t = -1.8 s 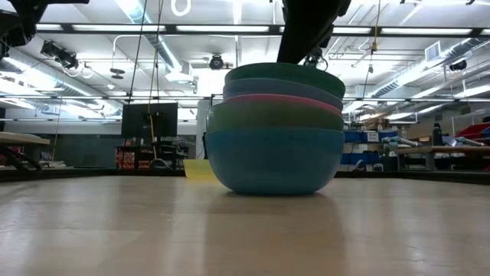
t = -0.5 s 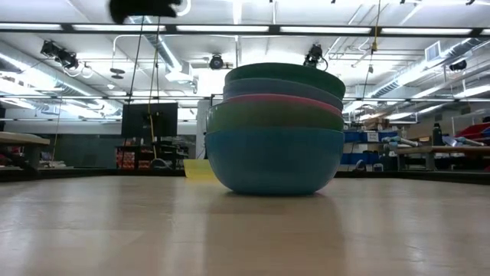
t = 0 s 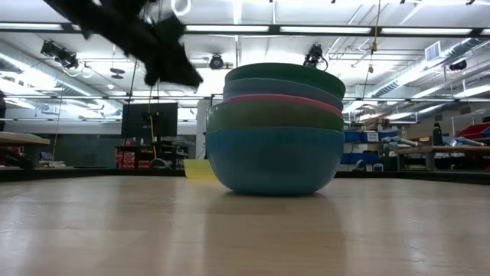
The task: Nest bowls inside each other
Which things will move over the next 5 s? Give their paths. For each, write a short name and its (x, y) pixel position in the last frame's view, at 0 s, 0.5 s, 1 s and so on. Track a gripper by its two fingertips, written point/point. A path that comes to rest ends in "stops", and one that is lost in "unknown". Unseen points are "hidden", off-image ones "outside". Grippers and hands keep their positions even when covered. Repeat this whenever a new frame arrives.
translucent yellow bowl: (204, 169) (204, 169) (204, 169) (204, 169) (204, 169) (208, 156) (218, 123) (228, 90) (250, 74) (271, 57) hidden
robot's left gripper: (198, 85)/(203, 81) (203, 130)/(206, 131) (191, 144)/(193, 147) (195, 146)/(196, 149) (198, 146)/(197, 149) (197, 168)/(196, 172) (196, 170)/(196, 170) (220, 96)/(220, 96) (247, 28)/(247, 28) (268, 62)/(267, 61) (270, 75)/(261, 61)

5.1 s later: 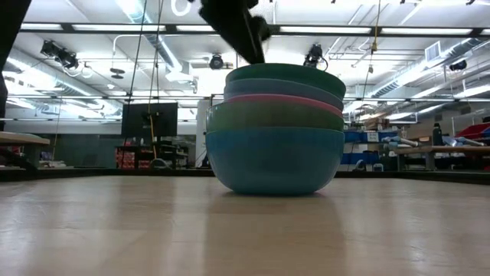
translucent teal bowl: hidden hidden hidden hidden hidden hidden hidden hidden hidden (272, 40) (274, 55)
robot's left gripper: (261, 76)/(252, 68) (251, 96)/(250, 97) (244, 141)/(242, 143) (243, 144)/(244, 147) (240, 152)/(241, 153) (245, 156)/(246, 158) (246, 152)/(246, 154) (246, 165)/(246, 167) (236, 167)/(236, 167) (249, 92)/(249, 92) (263, 53)/(263, 53)

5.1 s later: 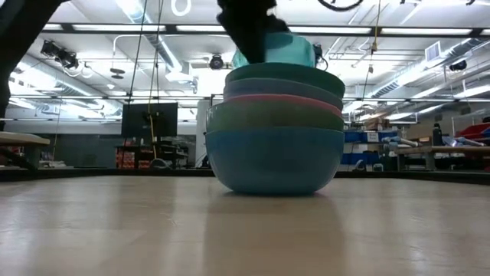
grey-blue bowl: (283, 111) (278, 108) (274, 106) stops
dark green bowl: (284, 97) (280, 93) (276, 90) stops
robot's left gripper: (257, 72)/(257, 72) (264, 78)/(261, 74) (268, 81)/(257, 70) (289, 27)/(280, 11) (242, 12)/(240, 10) outside outside outside outside outside outside
robot's right gripper: outside outside outside outside outside (325, 55)/(325, 58) (296, 121)/(298, 123) (288, 140)/(293, 142) (297, 142)/(301, 144) (298, 156)/(302, 158) (303, 173)/(306, 174)

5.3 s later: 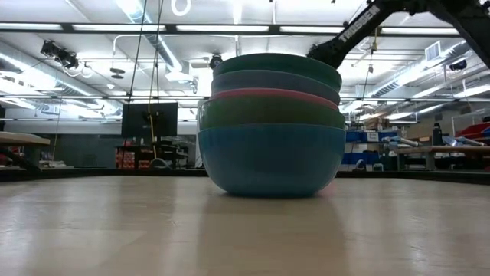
translucent pink bowl: hidden hidden (299, 45) (294, 61) (296, 50) (300, 69) (300, 69) hidden hidden hidden hidden
opaque pink bowl: (273, 122) (273, 122) (273, 122) (286, 125) stops
grey-blue bowl: (274, 106) (274, 106) (274, 106) (289, 109) stops
dark green bowl: (276, 90) (276, 90) (276, 90) (291, 92) stops
robot's right gripper: (300, 164)/(300, 164) (282, 94)/(282, 94) (290, 36)/(290, 36) (283, 64)/(283, 65) (269, 17)/(270, 37) (279, 19)/(279, 20) (326, 60)/(326, 60) (317, 73)/(317, 73) (268, 12)/(268, 12) outside (370, 11)/(370, 11)

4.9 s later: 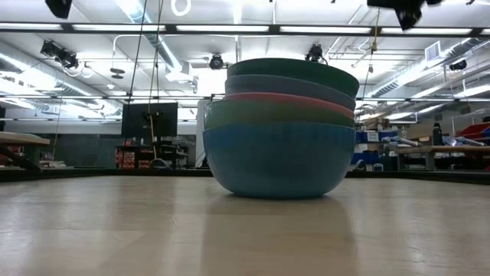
robot's left gripper: outside (107, 17)/(104, 10) (113, 47)/(111, 41) (117, 74)/(116, 72) (116, 73)/(115, 70) (113, 67)/(111, 65) stops
robot's right gripper: outside (365, 51)/(365, 51) (363, 83)/(363, 83) (360, 95)/(360, 95) (360, 99)/(360, 99) (360, 69)/(360, 69) (362, 74)/(362, 74) (370, 71)/(370, 71) (376, 77)/(376, 77) (374, 82)/(374, 82) (374, 82)/(374, 82)

